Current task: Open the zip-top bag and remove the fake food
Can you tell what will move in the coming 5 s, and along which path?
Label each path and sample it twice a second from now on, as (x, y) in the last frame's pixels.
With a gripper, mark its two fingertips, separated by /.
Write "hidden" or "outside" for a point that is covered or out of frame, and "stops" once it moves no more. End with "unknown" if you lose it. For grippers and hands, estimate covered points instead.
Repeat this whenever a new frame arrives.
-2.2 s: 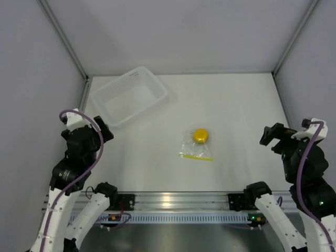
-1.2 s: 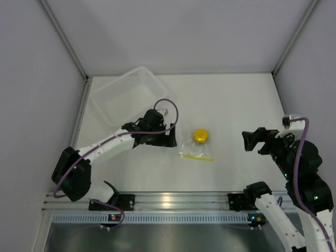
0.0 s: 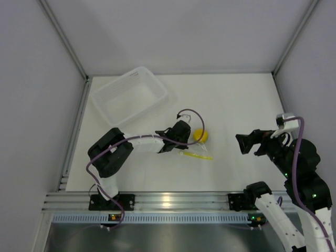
yellow-green fake fruit: (201, 136) (175, 132) (170, 135) (170, 133) (172, 133) (169, 133) (170, 146) (176, 162) (181, 163) stops
clear zip-top bag with yellow seal: (197, 144) (184, 134) (178, 133) (178, 131) (179, 131) (173, 132) (172, 144) (179, 157) (184, 159) stops
robot's left gripper: (186, 144)/(186, 144) (180, 133)/(181, 133) (174, 124)/(174, 124) (173, 124)/(173, 124) (175, 124)/(175, 124) (169, 122)/(172, 122) (154, 118)/(171, 127) (180, 134)/(183, 152) (188, 146)/(188, 151) (188, 148)/(188, 148) (189, 150)/(189, 150)
robot's right gripper: (237, 134)/(257, 130) (210, 139)/(222, 132) (183, 152)/(191, 131) (183, 144)/(195, 126) (184, 133)/(192, 122) (181, 129)/(182, 129) (178, 144)/(178, 144) (188, 155)/(188, 154) (192, 154)/(192, 154) (191, 156)/(192, 151) (195, 156)/(196, 147)

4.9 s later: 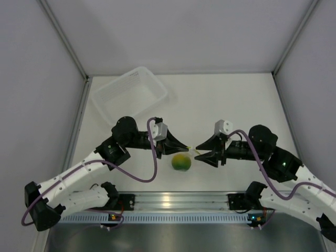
yellow-green fake fruit: (181, 162) (181, 164) (181, 165) (182, 162) (184, 154) (179, 142) (178, 138) (184, 164) (182, 169) (183, 161) (181, 156)
clear zip-top bag with yellow seal: (185, 159) (188, 160) (189, 162) (189, 159) (188, 148) (183, 135) (184, 135) (190, 158) (189, 163) (189, 159) (188, 156)
robot's left gripper: (189, 149)/(189, 149) (189, 152)/(189, 152) (189, 152)/(189, 152) (188, 149)/(188, 150) (184, 130)/(184, 131) (176, 118)/(176, 118) (179, 133)/(180, 133) (186, 147)/(186, 147) (185, 148)/(185, 148) (185, 149)/(185, 149) (185, 146)/(185, 146)
robot's right gripper: (194, 157)/(196, 148) (191, 152)/(191, 146) (189, 151)/(189, 149) (190, 150)/(190, 149) (197, 146)/(198, 145) (201, 147)/(201, 146) (200, 146)/(204, 137) (199, 145)/(203, 138) (196, 152)/(198, 145) (195, 153)/(197, 147) (193, 156)/(194, 153)

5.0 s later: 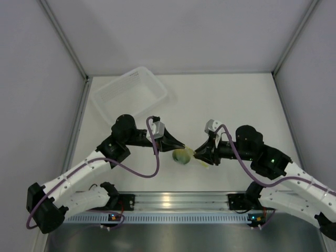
yellow-green fake fruit: (181, 156) (180, 156) (189, 143) (196, 138) (195, 138) (195, 141) (190, 141) (184, 144) (175, 148) stops
clear zip-top bag with yellow seal: (188, 156) (187, 154) (193, 138) (198, 136) (196, 134) (195, 138) (190, 138) (185, 140) (177, 145) stops
robot's left gripper: (185, 146)/(185, 146) (186, 141)/(186, 144) (179, 116)/(190, 127) (182, 123)/(193, 125) (188, 128)/(196, 129) (192, 132)/(192, 132) (179, 134)/(179, 134) (176, 137)/(176, 137) (165, 148)/(167, 148) (159, 145)/(164, 144) (172, 138)/(172, 138)
robot's right gripper: (193, 155)/(194, 152) (192, 151)/(192, 151) (197, 135)/(197, 134) (199, 130)/(199, 130) (196, 130)/(196, 130) (195, 132)/(195, 132) (204, 130)/(204, 130) (199, 131)/(199, 131) (188, 138)/(188, 138) (185, 139)/(185, 139) (180, 141)/(181, 141)

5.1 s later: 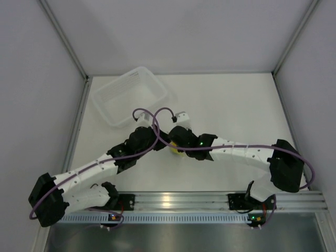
yellow-green fake fruit: (177, 148) (180, 147) (180, 148) (181, 147) (187, 147) (193, 146) (194, 146) (191, 144) (187, 139) (170, 123) (144, 97)
clear zip-top bag with yellow seal: (178, 146) (181, 146) (182, 146) (183, 146) (188, 146) (194, 145) (195, 145) (195, 144) stops
robot's left gripper: (173, 137)/(173, 137) (180, 142)/(181, 142) (178, 142)/(179, 142) (173, 144)/(179, 144) (176, 144)/(187, 144) (185, 145)/(196, 145) (189, 144)/(199, 144) (186, 143)/(196, 144) (180, 141)/(190, 142) (169, 131)/(179, 130) (137, 103)/(147, 98)
robot's right gripper: (180, 141)/(181, 141) (183, 140)/(183, 140) (186, 140)/(186, 140) (187, 139)/(188, 139) (190, 140)/(190, 140) (198, 145)/(198, 145) (200, 147)/(201, 147) (199, 139)/(199, 139) (195, 135)/(195, 135) (196, 139)/(196, 139) (201, 136)/(201, 136)

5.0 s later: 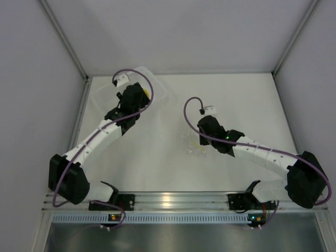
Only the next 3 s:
yellow-green fake fruit: (142, 94) (129, 101) (137, 104) (146, 102) stops
clear zip-top bag with yellow seal: (195, 142) (204, 134) (213, 129) stops
robot's left gripper: (135, 101)/(145, 95) (121, 103)/(130, 98) (120, 103)/(135, 95) (105, 100)/(123, 91) (101, 112)/(120, 105) (95, 126)/(115, 120) (89, 136)/(109, 130)
robot's right gripper: (201, 136)/(202, 136) (210, 128)/(211, 128) (224, 121)/(224, 121) (218, 125)/(220, 124) (211, 116)/(224, 114) (231, 119)/(254, 121) (244, 125)/(268, 128)

